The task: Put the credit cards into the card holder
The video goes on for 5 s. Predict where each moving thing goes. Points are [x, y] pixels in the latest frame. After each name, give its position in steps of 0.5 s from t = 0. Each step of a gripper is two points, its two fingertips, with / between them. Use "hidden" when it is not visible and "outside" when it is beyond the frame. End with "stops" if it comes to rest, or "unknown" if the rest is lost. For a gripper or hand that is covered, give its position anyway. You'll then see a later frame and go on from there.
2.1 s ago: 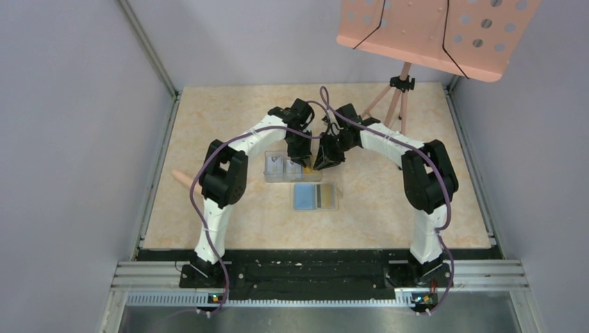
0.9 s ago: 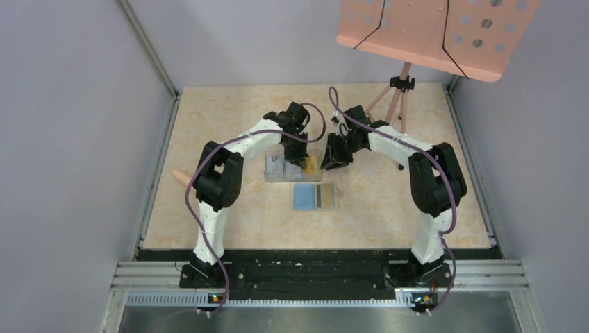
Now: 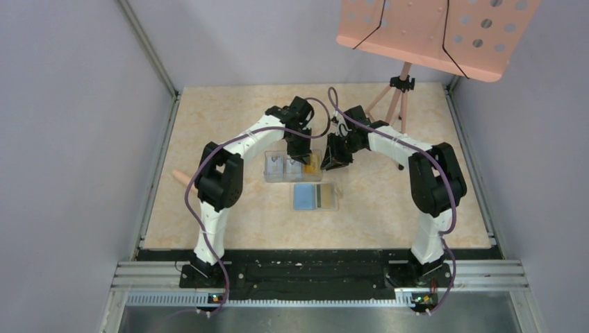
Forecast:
gold credit card: [311, 165] [311, 165] [309, 165] [307, 166] [310, 186] [312, 194] [313, 195] [315, 195] stops
robot's left gripper: [307, 163]/[309, 163] [314, 162]/[317, 161] [315, 161]/[315, 161] [305, 166]/[305, 166] [309, 191]/[309, 191] [310, 195]/[310, 195] [312, 195]/[312, 195] [315, 195]/[315, 195] [316, 195]/[316, 195] [315, 197]/[317, 196] [309, 200]/[317, 200]
robot's right gripper: [322, 168]/[326, 168] [322, 168]/[326, 168] [322, 168]/[326, 169] [329, 175]/[333, 175] [335, 193]/[336, 193] [336, 196]/[336, 196] stops

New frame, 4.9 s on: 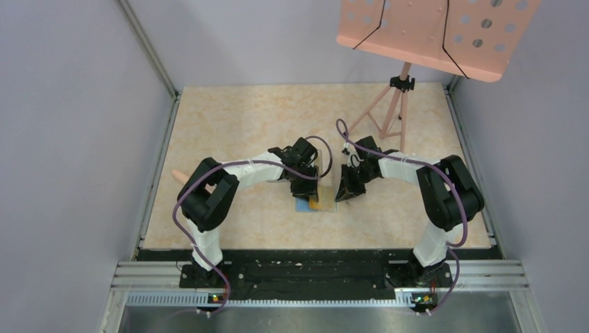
robot's left gripper: [310, 200]/[317, 200] [314, 203]/[321, 203] [322, 203]/[329, 203] [313, 190]/[325, 191] [293, 165]/[303, 163] [256, 166]/[265, 161] [265, 174]/[268, 172] stops
robot's right gripper: [337, 200]/[337, 200] [336, 200]/[337, 200] [337, 200]/[337, 200] [335, 193]/[340, 193] [319, 155]/[326, 156] [285, 165]/[292, 165] [281, 168]/[285, 169] [282, 169]/[282, 169] stops

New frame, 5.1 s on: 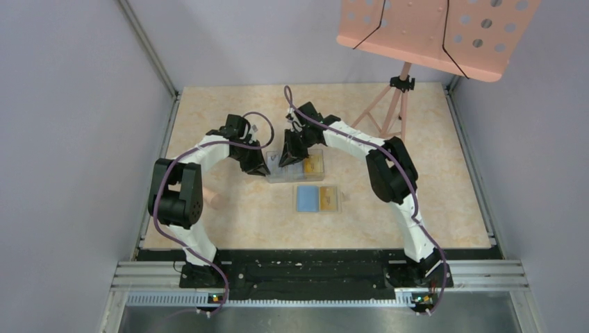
silver credit card: [292, 166] [288, 166] [287, 166] [286, 165] [287, 161] [288, 155] [291, 150] [293, 148] [296, 149] [299, 155] [302, 152]
robot's left gripper: [267, 175]/[269, 174] [267, 175]/[269, 174] [267, 175]/[269, 174] [267, 175]/[269, 174] [262, 165]/[267, 163] [267, 154]/[275, 152] [284, 146]/[288, 144] [287, 143]/[288, 142] [291, 147]/[292, 146] [298, 149]/[298, 149] [294, 155]/[297, 154]
robot's right gripper: [279, 166]/[280, 166] [271, 165]/[274, 166] [269, 164]/[276, 166] [273, 166]/[274, 166] [277, 161]/[277, 161] [286, 155]/[286, 155] [296, 152]/[296, 152] [294, 150]/[294, 150] [294, 152]/[295, 152] [294, 153]/[295, 153] [300, 152]/[300, 152]

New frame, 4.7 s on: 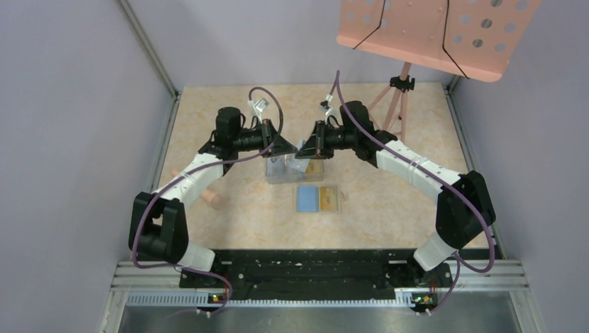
silver credit card: [300, 157] [303, 147] [305, 141] [306, 139] [301, 132] [300, 131] [307, 139] [323, 171] [330, 195] [327, 199] [323, 200]
robot's left gripper: [297, 150]/[297, 150] [298, 160]/[301, 158] [302, 155]/[304, 152] [304, 149]/[304, 149] [300, 143]/[300, 143] [299, 143]/[299, 143] [295, 154]/[298, 149] [289, 184]/[295, 181] [291, 210]/[293, 209] stops
robot's right gripper: [296, 155]/[296, 155] [304, 141]/[304, 141] [300, 141]/[300, 141] [298, 139]/[301, 143] [301, 140]/[304, 146] [303, 138]/[303, 138] [307, 139]/[307, 139] [332, 177]/[332, 177] [334, 202]/[334, 202] [331, 203]/[331, 203] [327, 200]/[327, 200]

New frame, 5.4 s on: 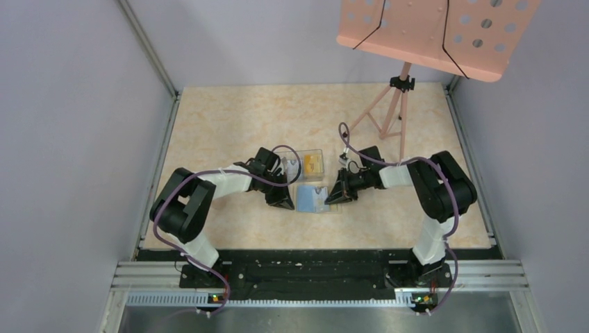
robot's left gripper: [293, 208]/[294, 208] [294, 208]/[294, 208] [296, 208]/[296, 208] [296, 208]/[296, 208] [297, 209]/[297, 209] [297, 209]/[297, 209] [298, 209]/[298, 209] [294, 207]/[298, 206] [304, 196]/[310, 195] [309, 198]/[316, 196] [306, 200]/[313, 199]
robot's right gripper: [325, 202]/[325, 202] [323, 202]/[323, 202] [325, 200]/[325, 200] [328, 197]/[328, 197] [326, 197]/[327, 197] [323, 199]/[323, 199] [312, 200]/[313, 200] [312, 198]/[322, 201] [320, 198]/[326, 199] stops

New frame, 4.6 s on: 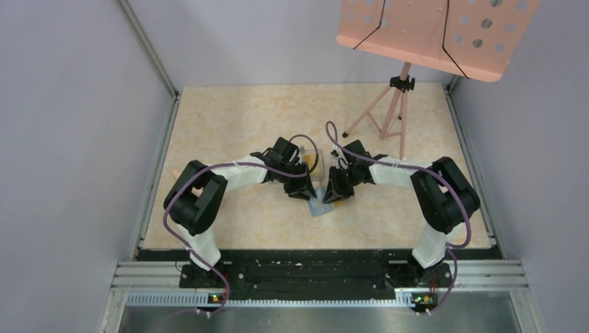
gold credit card: [338, 196] [339, 196] [339, 203] [338, 204] [337, 205] [335, 206] [329, 206] hidden hidden hidden hidden
silver credit card: [318, 198] [318, 199] [318, 203] [317, 205] [316, 206] [314, 207] [310, 209] hidden hidden hidden hidden
card holder with blue sleeves: [329, 199] [329, 199] [328, 204] [327, 205] [327, 206] [325, 206] [319, 207] [312, 207] stops
robot's left gripper: [309, 198]/[316, 196] [305, 201]/[313, 200] [307, 201]/[314, 200] [306, 205]/[314, 204] [307, 204]/[315, 203] [308, 206]/[316, 205] [313, 203]/[313, 203] [314, 199]/[323, 197] [323, 200]/[334, 199] [292, 166]/[300, 160] [261, 166]/[271, 162]
robot's right gripper: [324, 201]/[326, 202] [320, 199]/[329, 201] [319, 205]/[326, 207] [318, 207]/[324, 209] [318, 207]/[324, 209] [317, 208]/[323, 209] [316, 204]/[323, 207] [328, 194]/[336, 197] [333, 191]/[341, 194] [320, 161]/[329, 164] [285, 167]/[294, 168]

